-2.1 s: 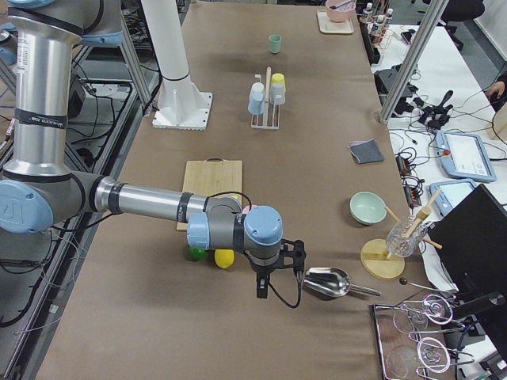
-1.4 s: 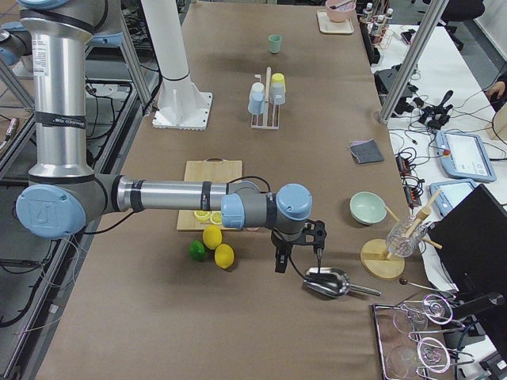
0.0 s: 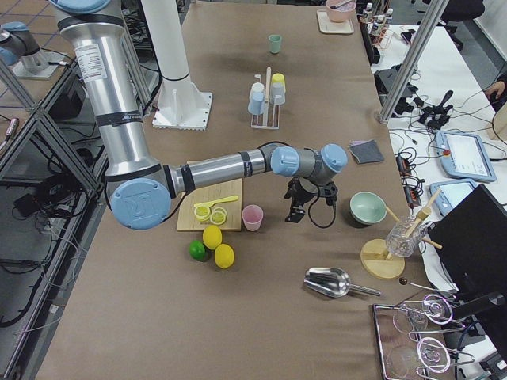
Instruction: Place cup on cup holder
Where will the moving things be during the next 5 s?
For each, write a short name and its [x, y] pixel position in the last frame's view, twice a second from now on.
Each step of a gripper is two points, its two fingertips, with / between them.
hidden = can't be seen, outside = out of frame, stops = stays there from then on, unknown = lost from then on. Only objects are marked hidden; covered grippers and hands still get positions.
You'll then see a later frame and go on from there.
pink cup: [252, 218] [252, 218] [252, 218] [252, 218] [252, 218] [252, 217] [253, 217] [256, 216] [259, 215] [265, 212] [276, 204]
robot's left gripper: outside outside outside outside outside outside/[308, 1] outside/[315, 6] [314, 1]/[317, 12] [313, 8]/[317, 18] [309, 19]/[314, 29] [304, 28]/[309, 39]
robot's right gripper: [286, 200]/[287, 221] [280, 204]/[282, 225] [274, 207]/[275, 227] [264, 207]/[265, 228] [257, 210]/[258, 231] [254, 212]/[255, 232] [251, 213]/[252, 232] [249, 215]/[249, 230] [250, 214]/[251, 229] [262, 208]/[265, 224] [276, 201]/[281, 216]

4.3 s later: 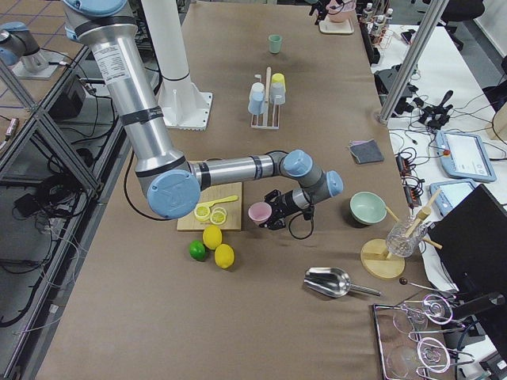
pink cup: [261, 214] [273, 208] [282, 194] [288, 181] hidden hidden [300, 108] [301, 105] [301, 100] [301, 95] [293, 90]
robot's left gripper: [311, 15]/[316, 24] [306, 26]/[310, 36] [300, 35]/[307, 44] [294, 35]/[301, 44] [290, 34]/[296, 43] [285, 32]/[291, 42] [284, 32]/[290, 42] [283, 34]/[288, 43] [279, 37]/[284, 46] [274, 38]/[279, 47] [271, 41]/[275, 49]
robot's right gripper: [258, 210]/[260, 226] [272, 204]/[276, 220] [282, 190]/[288, 206] [289, 168]/[294, 184] [294, 146]/[299, 161] [296, 126]/[302, 140] [294, 112]/[305, 121] [289, 97]/[302, 100] [288, 94]/[303, 93] [292, 94]/[307, 90] [286, 88]/[300, 84]

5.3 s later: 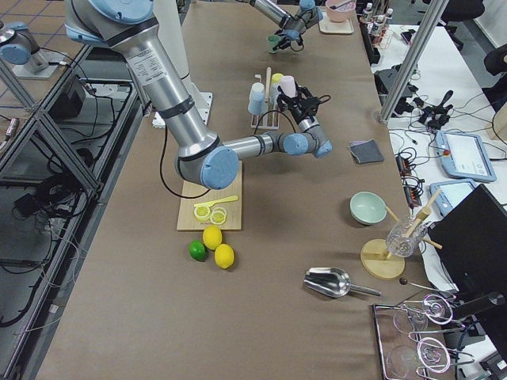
pink cup: [288, 87] [283, 85] [281, 85] [278, 85] [276, 86] [277, 98] [277, 102] stops
green cup: [273, 44] [278, 37] [288, 35] [299, 33] [309, 31] [310, 30] [312, 29] [314, 27] [309, 23] [301, 24] [287, 35]
robot's left gripper: [270, 42]/[273, 49] [273, 38]/[276, 44] [286, 32]/[289, 37] [299, 32]/[302, 34] [308, 33]/[309, 34] [310, 33]/[309, 32] [314, 31]/[310, 31] [318, 33]/[313, 32] [313, 29]/[308, 25] [311, 23]/[305, 17] [300, 34]/[293, 28]
robot's right gripper: [279, 87]/[292, 82] [275, 85]/[288, 80] [272, 85]/[285, 79] [268, 85]/[281, 80] [268, 86]/[280, 80] [267, 87]/[284, 80] [271, 86]/[289, 79] [275, 86]/[293, 81] [286, 85]/[302, 86] [292, 100]/[307, 109] [292, 113]/[304, 127]

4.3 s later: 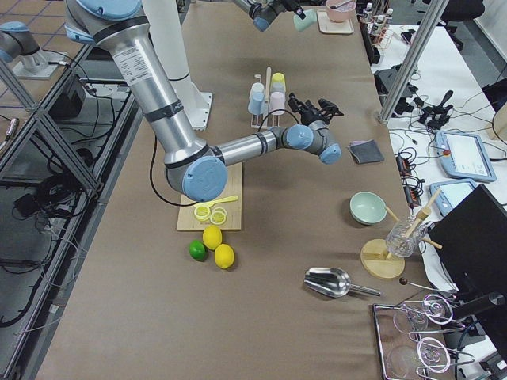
green cup: [305, 20] [291, 32] [278, 43] [264, 55] [266, 58] [269, 59] [270, 59] [268, 60] [265, 63] stops
robot's left gripper: [311, 25]/[305, 19] [306, 27]/[300, 21] [285, 48]/[277, 43] [270, 59]/[262, 57] [272, 59]/[265, 57] [277, 62]/[270, 61] [277, 62]/[271, 60] [273, 63]/[267, 61] [269, 66]/[263, 64] stops
robot's right gripper: [291, 95]/[306, 101] [292, 109]/[306, 121] [284, 125]/[294, 142] [271, 146]/[275, 167] [263, 163]/[261, 184] [264, 188]/[266, 209] [278, 203]/[285, 224] [284, 206]/[288, 228] [277, 212]/[278, 235] [273, 218]/[273, 242] [276, 220]/[274, 244]

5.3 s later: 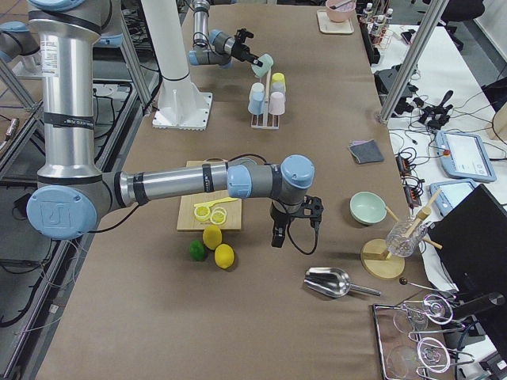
green cup: [262, 65] [259, 71] [257, 76] stops
robot's left gripper: [269, 67]/[263, 66] [269, 66]/[261, 65] [271, 61]/[263, 59] [279, 54]/[271, 52] [297, 45]/[291, 47] [306, 44]/[301, 50] [312, 38]/[308, 46] [310, 27]/[307, 37] [304, 12]/[302, 21] outside outside

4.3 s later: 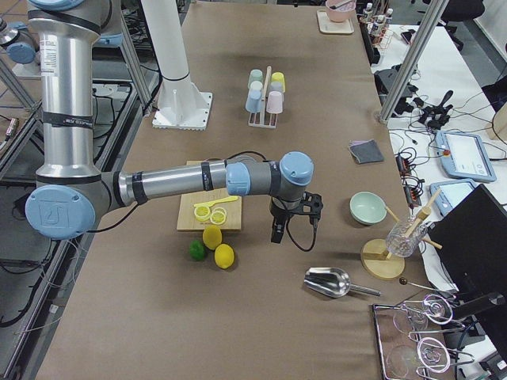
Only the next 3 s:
robot's left gripper: outside/[297, 5] outside outside stops

